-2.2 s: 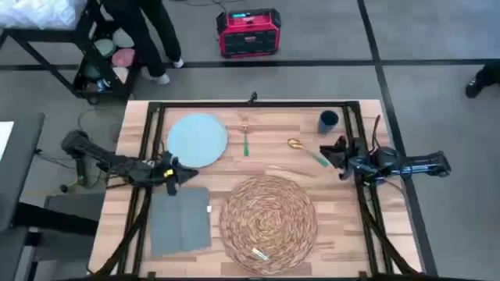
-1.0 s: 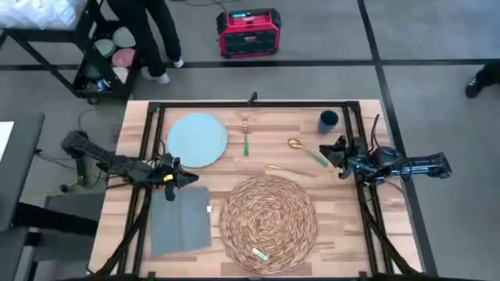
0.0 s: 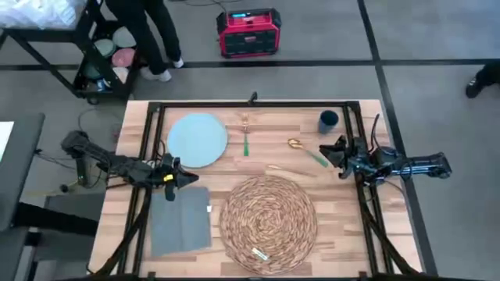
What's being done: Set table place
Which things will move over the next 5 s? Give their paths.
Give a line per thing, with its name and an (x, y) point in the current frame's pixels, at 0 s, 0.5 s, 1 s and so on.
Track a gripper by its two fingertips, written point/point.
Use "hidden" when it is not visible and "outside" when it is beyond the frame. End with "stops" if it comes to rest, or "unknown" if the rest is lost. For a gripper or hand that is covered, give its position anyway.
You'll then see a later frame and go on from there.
left gripper: (199, 179)/(199, 176) (199, 179)/(199, 176) (199, 178)/(199, 176) (197, 176)/(197, 174) (196, 175)/(196, 172) (198, 165)/(198, 163) (207, 148)/(207, 144) (217, 134)/(218, 130) (233, 126)/(235, 123) (249, 124)/(254, 122) (230, 132)/(235, 129)

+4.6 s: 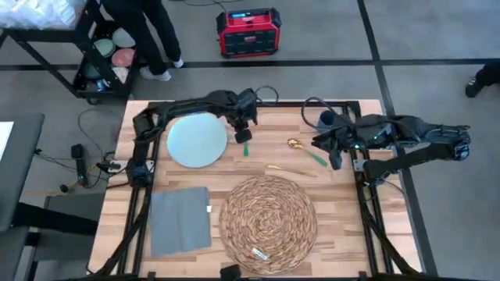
left gripper: (252, 126)/(256, 123) (225, 133)/(230, 130) (204, 151)/(209, 148) (211, 155)/(215, 152) (225, 152)/(229, 149) (240, 145)/(244, 142) (252, 128)/(256, 125) (254, 129)/(258, 126) (254, 130)/(259, 127) (249, 131)/(256, 124) (244, 132)/(252, 124)
right gripper: (312, 144)/(312, 139) (311, 145)/(312, 140) (310, 143)/(312, 137) (310, 141)/(311, 136) (311, 139)/(312, 135) (314, 137)/(315, 132) (322, 130)/(322, 125) (329, 124)/(328, 119) (335, 119)/(334, 114) stops

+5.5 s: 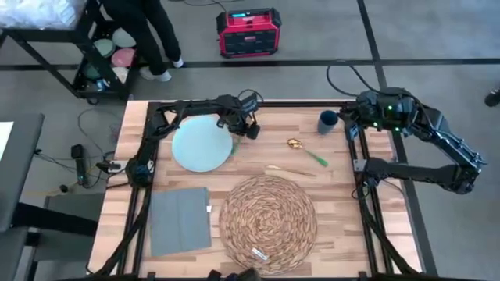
gold fork with green handle: (239, 137) (234, 136) (228, 136) stops
left gripper: (239, 134)/(247, 128) (235, 131)/(243, 125) (231, 127)/(239, 122) (260, 145)/(264, 140) (265, 146)/(267, 141) (264, 142)/(266, 137) (262, 144)/(263, 139) (260, 146)/(261, 140) (257, 148)/(258, 143) (253, 154)/(255, 149) (252, 159)/(254, 155)
right gripper: (337, 116)/(337, 112) (337, 121)/(339, 116) (337, 125)/(341, 119) (325, 152)/(329, 145) (313, 166)/(315, 159) (307, 169)/(308, 162) (301, 173)/(302, 165) (298, 169)/(299, 165) (303, 165)/(304, 162) (307, 167)/(308, 163) (301, 161)/(301, 157)

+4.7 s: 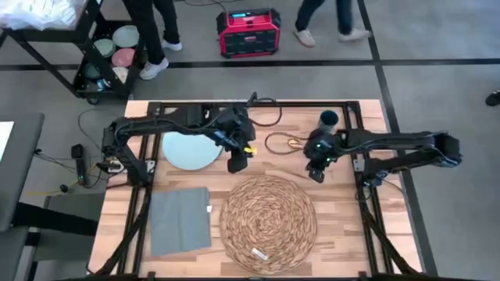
left gripper: (252, 157)/(254, 152) (253, 160)/(255, 156) (257, 162)/(260, 157) (272, 163)/(276, 157) (283, 172)/(290, 165) (286, 175)/(293, 168) (283, 175)/(290, 169) (281, 174)/(290, 170) (284, 183)/(291, 185) (285, 173)/(292, 170) (283, 162)/(287, 158)
right gripper: (307, 169)/(308, 165) (299, 156)/(300, 152) (302, 150)/(303, 146) (308, 153)/(312, 147) (322, 150)/(326, 145) (329, 148)/(333, 143) (330, 148)/(334, 143) (330, 147)/(334, 142) (330, 147)/(334, 142) (327, 149)/(332, 145) (315, 161)/(319, 156)

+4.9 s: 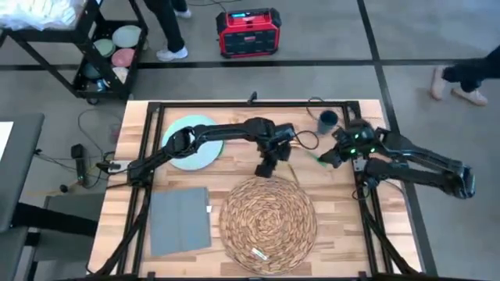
gold knife: (292, 171) (291, 169) (288, 169) (285, 169) (283, 167) (282, 165) (276, 160) (275, 152) (274, 160) (273, 156) (270, 151)
right gripper: (318, 160)/(322, 155) (305, 166)/(308, 160) (292, 162)/(294, 155) (282, 159)/(283, 151) (283, 159)/(284, 151) (280, 159)/(282, 153) (283, 157)/(286, 151) (308, 145)/(312, 141) (318, 145)/(323, 140) (321, 146)/(325, 142) (322, 146)/(327, 141)

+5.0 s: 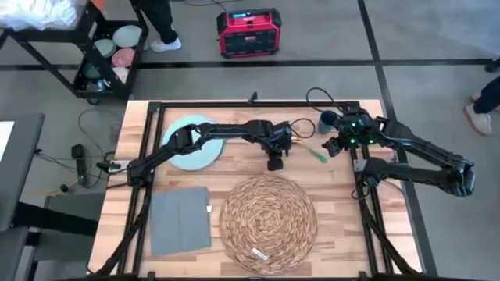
gold knife: (270, 151) (268, 152) (270, 161) (270, 184) (273, 186) (273, 193) (273, 203) (273, 212) (279, 208) stops
left gripper: (283, 155)/(287, 153) (283, 156)/(288, 155) (284, 166)/(289, 165) (284, 193)/(289, 192) (286, 195)/(290, 193) (284, 204)/(288, 203) (281, 215)/(285, 214) (277, 226)/(282, 226) (284, 213)/(289, 212) (284, 213)/(291, 210) (275, 182)/(278, 177)
right gripper: (322, 146)/(327, 141) (322, 145)/(327, 141) (322, 144)/(327, 140) (322, 144)/(327, 140) (322, 144)/(327, 140) (321, 144)/(326, 139) (320, 142)/(325, 138) (320, 141)/(324, 137) (317, 139)/(322, 136) (317, 139)/(322, 136) (308, 143)/(312, 138)

